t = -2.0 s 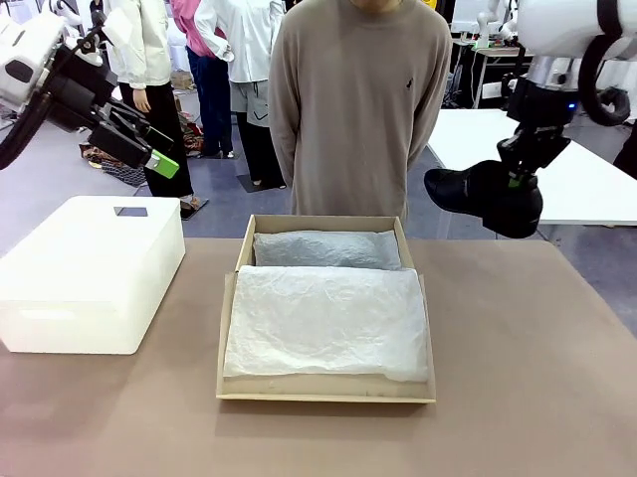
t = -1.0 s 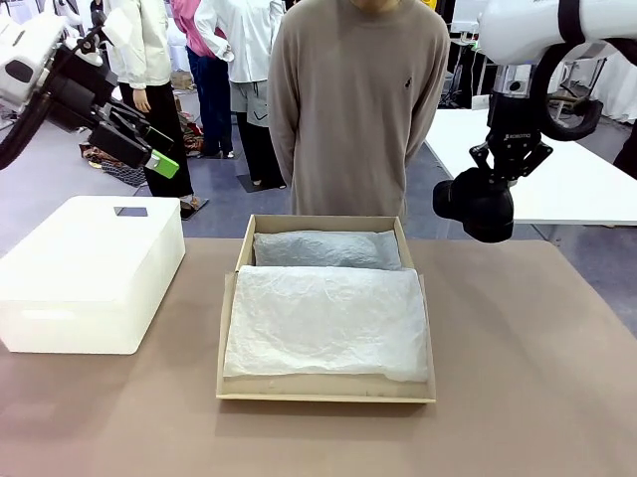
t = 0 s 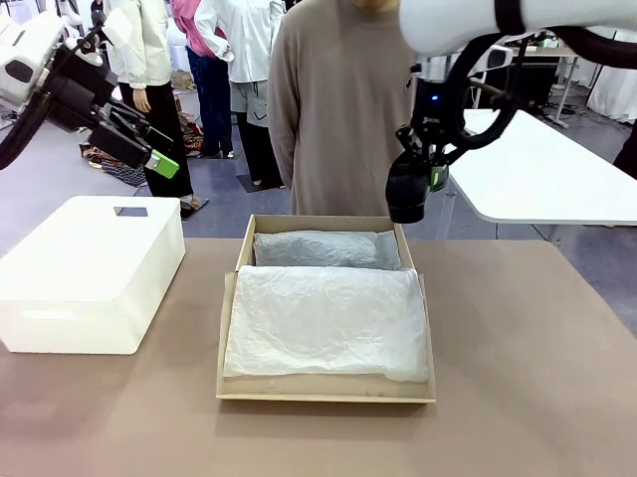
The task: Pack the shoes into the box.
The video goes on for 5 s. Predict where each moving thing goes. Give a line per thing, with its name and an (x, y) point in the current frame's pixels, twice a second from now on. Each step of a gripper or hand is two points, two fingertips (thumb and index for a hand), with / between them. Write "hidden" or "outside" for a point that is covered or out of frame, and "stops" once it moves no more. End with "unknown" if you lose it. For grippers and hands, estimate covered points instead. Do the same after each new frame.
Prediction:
black leather shoe: (413, 185) (403, 187) (403, 187) (389, 181) (367, 176) (355, 180) (353, 183) (352, 187) (346, 196) (336, 209) (326, 222)
robot's right gripper: (436, 182)/(434, 182) (418, 185)/(416, 185) (420, 185)/(418, 185) (400, 179)/(398, 179) (360, 172)/(359, 171) (344, 179)/(343, 178) (346, 179)/(345, 178) (332, 184)/(332, 183) (310, 195)/(310, 194) (294, 212)/(294, 211) (294, 225)/(294, 224)

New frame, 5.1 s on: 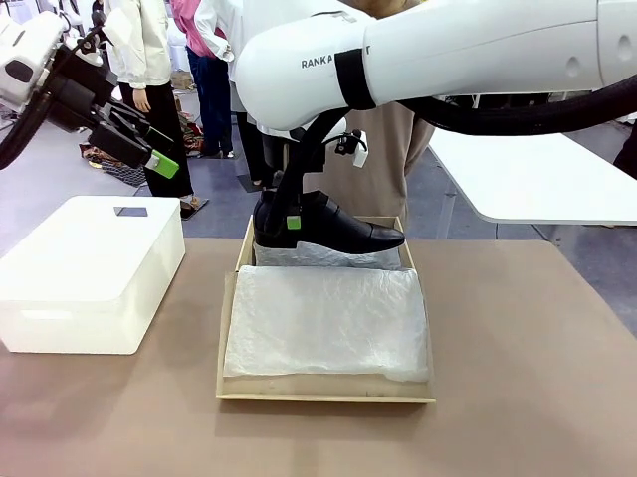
black leather shoe: (324, 225) (323, 230) (322, 235) (320, 240) (319, 246) (320, 251) (320, 255) (318, 277) stops
robot's right gripper: (294, 226)/(295, 225) (295, 233)/(295, 232) (295, 240)/(296, 239) (290, 243)/(291, 242) (289, 251)/(289, 250) (292, 258)/(292, 256) (292, 264)/(292, 263) (291, 268)/(294, 252) (289, 247)/(295, 220) (289, 246)/(296, 218) (297, 228)/(299, 200)

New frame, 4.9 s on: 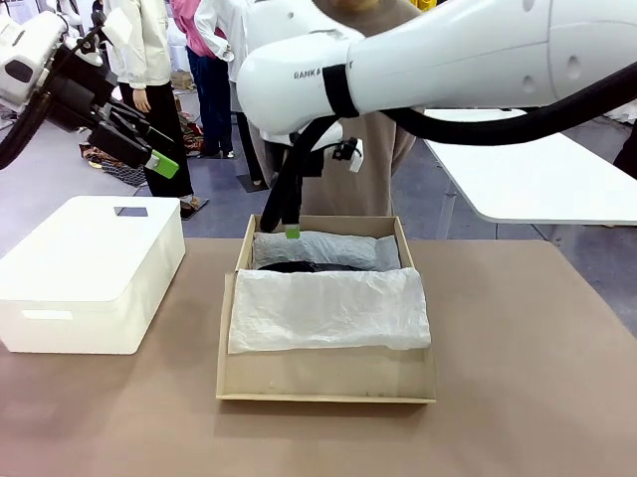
black leather shoe: (318, 277) (318, 277) (318, 277) (318, 277) (318, 277) (318, 277) (318, 277) (320, 272) (324, 264) (329, 267) (327, 275)
hand on the right: outside outside outside outside outside (310, 179)/(307, 193) (299, 226)/(294, 239) (292, 254)/(285, 266) (294, 247)/(286, 262) (301, 257)/(294, 271) (304, 266)/(299, 277)
robot's right gripper: (292, 238)/(297, 210) (344, 192)/(319, 167) (347, 191)/(321, 167) (348, 191)/(321, 167) (353, 187)/(318, 165) (385, 167)/(334, 151) (440, 173)/(389, 167) (461, 185)/(410, 182) (458, 184)/(408, 181) (474, 179)/(444, 180) (509, 184)/(502, 200)

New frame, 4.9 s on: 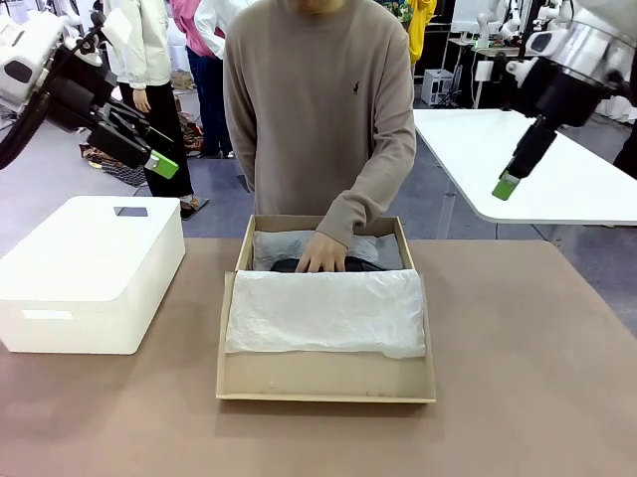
white tissue paper sheet: (325, 312) (325, 312) (324, 283) (323, 255) (322, 233) (324, 242) (326, 252) stops
hand on the left: outside outside outside outside (276, 176)/(265, 186) (288, 199)/(275, 210) (300, 221)/(285, 233) (314, 210)/(302, 220) (325, 194)/(317, 202) outside outside
hand on the right: (305, 265)/(297, 275) (302, 268)/(309, 285) (310, 243)/(312, 258) (319, 217)/(316, 231) (327, 197)/(323, 211) (332, 200)/(341, 222) (337, 202)/(360, 233) (372, 214)/(388, 236) (406, 226)/(413, 236) outside outside
robot's right gripper: (505, 183)/(497, 196) (508, 198)/(499, 217) (508, 196)/(499, 215) (496, 188)/(494, 200) (480, 216)/(480, 217) (474, 239)/(474, 239) (475, 237)/(475, 238) (475, 237)/(475, 238) (480, 250)/(481, 251) (477, 254)/(477, 254) (460, 276)/(460, 276)

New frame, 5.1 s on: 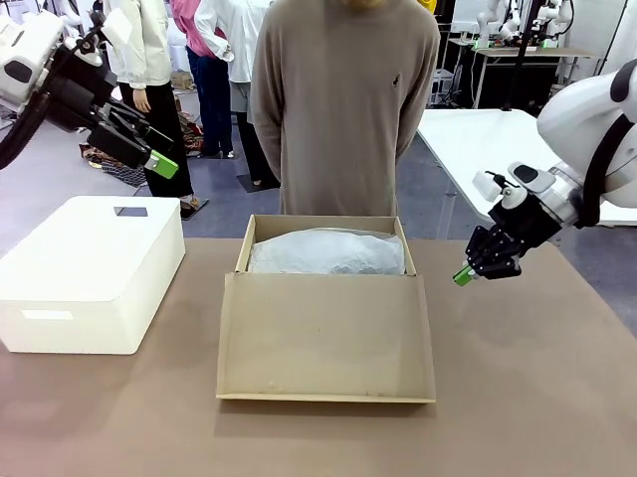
cardboard shoebox lid: (325, 337) (325, 337) (325, 337) (325, 337) (325, 337) (325, 337) (325, 336) (325, 335) (325, 327) (325, 296) (324, 257)
robot's right gripper: (458, 280)/(458, 281) (457, 285)/(457, 285) (454, 291)/(454, 292) (440, 308)/(440, 308) (436, 327)/(437, 327) (429, 338)/(429, 338) (422, 341)/(422, 341) (415, 340)/(415, 340) (408, 325)/(408, 325) (409, 297)/(409, 298) (410, 268)/(410, 269)

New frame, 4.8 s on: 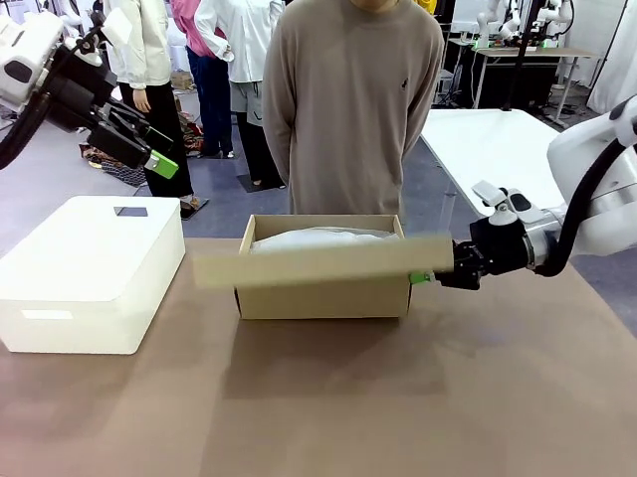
cardboard shoebox lid: (324, 263) (324, 246) stops
robot's left gripper: (175, 171)/(172, 148) (175, 171)/(172, 148) (175, 171)/(172, 148) (175, 171)/(172, 148) (175, 171)/(172, 148) (175, 171)/(172, 148) (175, 171)/(172, 148) (187, 172)/(180, 154) (222, 176)/(217, 171) (245, 181)/(244, 181) (247, 180)/(247, 180)
robot's right gripper: (410, 280)/(410, 281) (410, 251)/(410, 252) (412, 245)/(412, 245) (411, 243)/(411, 243) (413, 243)/(413, 243) (433, 218)/(433, 218) (452, 199)/(447, 204) (475, 193)/(461, 204) (485, 194)/(471, 208) (491, 208)/(477, 224) (490, 211)/(476, 227)

